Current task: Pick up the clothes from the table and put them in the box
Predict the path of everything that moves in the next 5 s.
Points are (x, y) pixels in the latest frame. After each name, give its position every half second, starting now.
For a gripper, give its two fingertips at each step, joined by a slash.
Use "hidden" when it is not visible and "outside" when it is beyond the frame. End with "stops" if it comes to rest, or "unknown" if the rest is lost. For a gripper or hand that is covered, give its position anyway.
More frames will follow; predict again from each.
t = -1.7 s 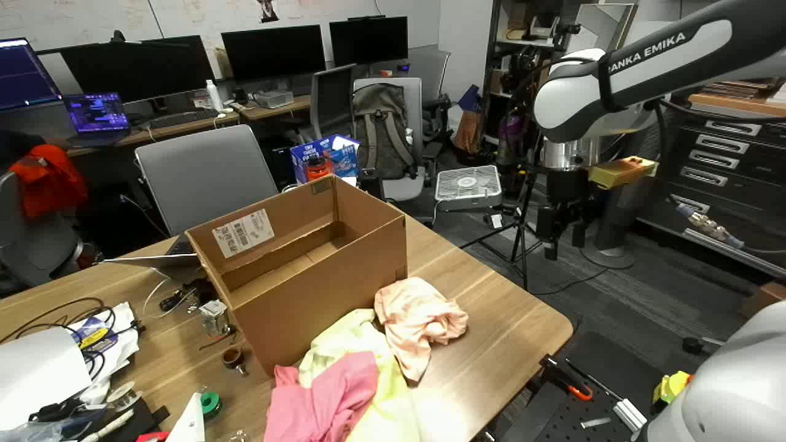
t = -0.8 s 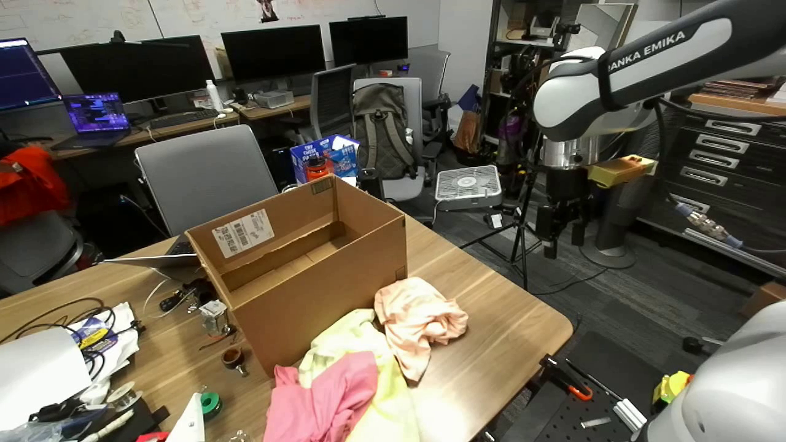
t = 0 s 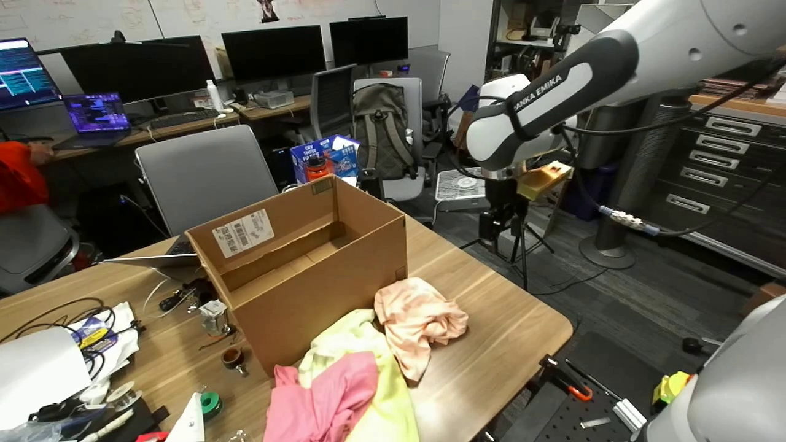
gripper: (516, 235)/(496, 252) (496, 238)/(478, 255) (474, 258)/(456, 275) (446, 279)/(426, 296) (406, 310)/(382, 328) (410, 300)/(385, 318) (411, 299)/(385, 316) (425, 296)/(399, 312) (437, 301)/(411, 317) (437, 318)/(410, 335) (435, 320)/(408, 338)

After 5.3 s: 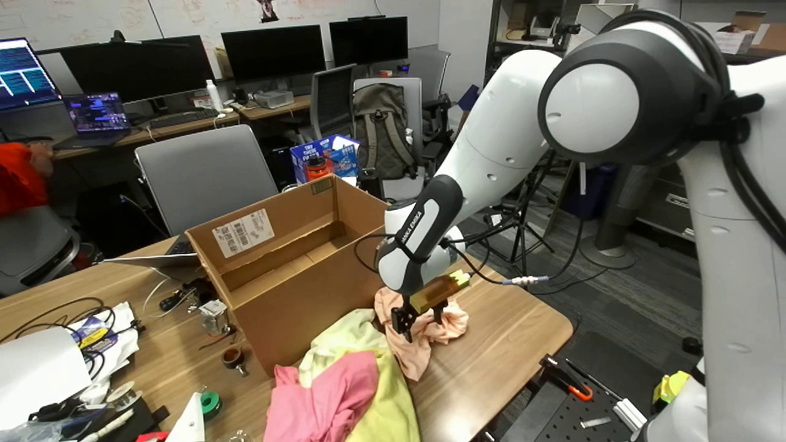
peach cloth: (418, 322) (418, 322) (418, 324) (417, 323) (416, 322) (414, 315) (410, 302) (407, 289) (400, 249) (379, 219) (351, 190)
gripper: (438, 323)/(411, 340) (441, 330)/(414, 347) (444, 336)/(418, 353) (443, 333)/(418, 349) (435, 334)/(423, 341) (428, 334)/(426, 336) (422, 314)/(419, 315) (412, 269)/(409, 270) (394, 210)/(391, 211) (372, 173)/(369, 174) (346, 142)/(342, 143)

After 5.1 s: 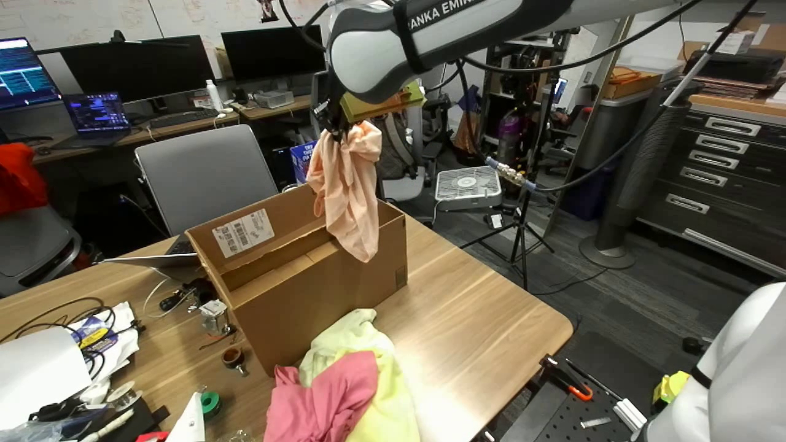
peach cloth: (348, 187) (338, 180) (331, 176) (322, 181) (325, 220) (330, 247) (333, 260) stops
gripper: (343, 138)/(339, 140) (330, 126)/(327, 128) (325, 132)/(322, 134) (313, 128)/(309, 129) (320, 126)/(302, 135) (342, 125)/(310, 141) (357, 129)/(326, 147) (376, 138)/(345, 158) (404, 164)/(375, 187) (425, 207)/(397, 231) (419, 251)/(392, 276)

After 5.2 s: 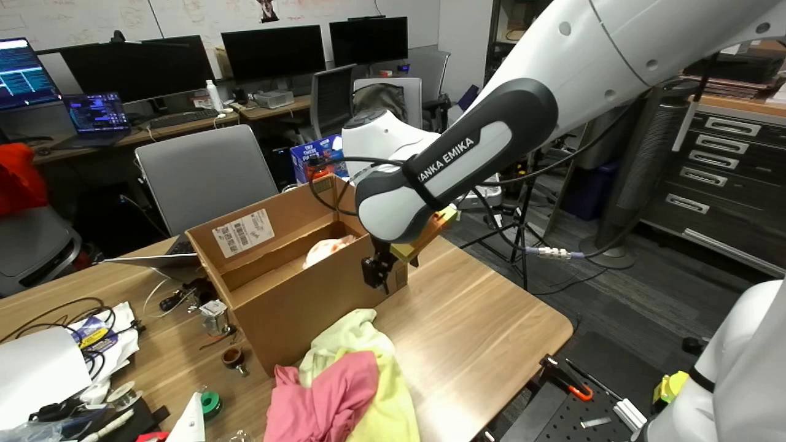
gripper: (414, 264)/(387, 289) (405, 290)/(380, 319) (399, 316)/(376, 349) (391, 334)/(368, 368) (378, 349)/(354, 382) (374, 361)/(349, 394) (373, 366)/(347, 399) (376, 373)/(352, 407) (377, 374)/(354, 406) (369, 364)/(345, 394) (367, 362)/(344, 390)

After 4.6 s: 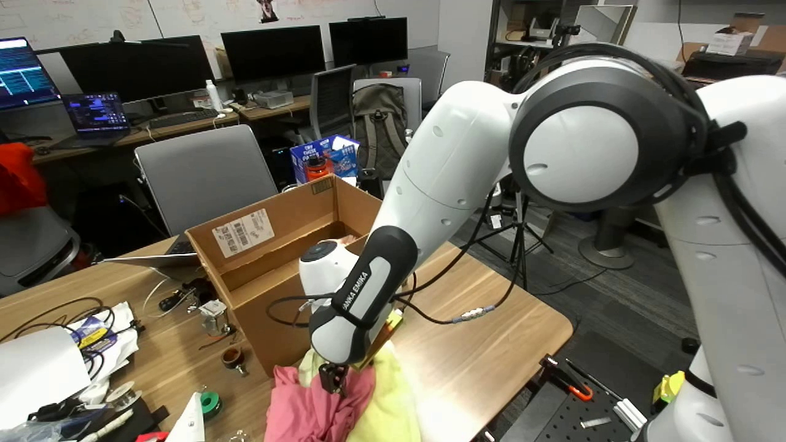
pink cloth: (318, 404) (318, 404) (318, 404) (317, 401) (313, 394) (306, 379) (296, 360) (303, 322) (308, 276) (311, 235) (309, 205)
gripper: (369, 363)/(344, 392) (366, 364)/(346, 388) (362, 370)/(355, 377) (357, 367)/(356, 367) (342, 348)/(341, 349) (316, 316)/(316, 317) (300, 291)/(299, 292) (288, 249)/(287, 250) (288, 192)/(288, 192) (289, 137)/(288, 138) (286, 106)/(286, 106)

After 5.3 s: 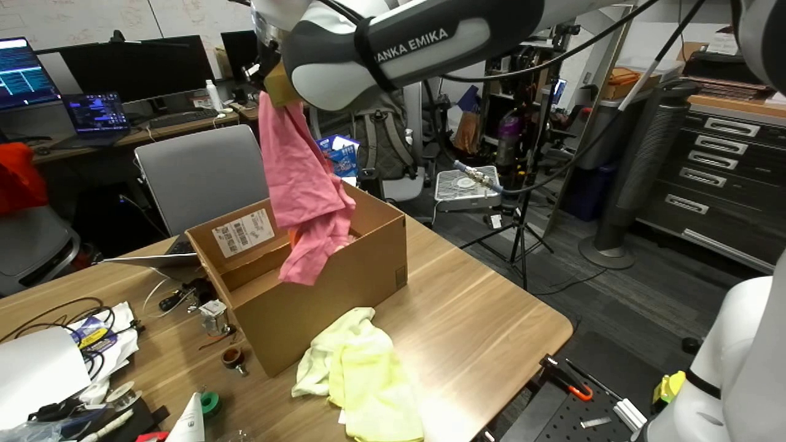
pink cloth: (303, 193) (300, 185) (298, 177) (301, 169) (296, 140) (318, 226) (328, 262) stops
gripper: (283, 95)/(282, 95) (279, 91)/(278, 91) (283, 86)/(282, 86) (287, 70)/(287, 70) (282, 52)/(281, 52) (294, 59)/(275, 60) (313, 63)/(273, 71) (323, 82)/(281, 95) (351, 96)/(311, 111) (387, 130)/(349, 150) (421, 171)/(385, 192)

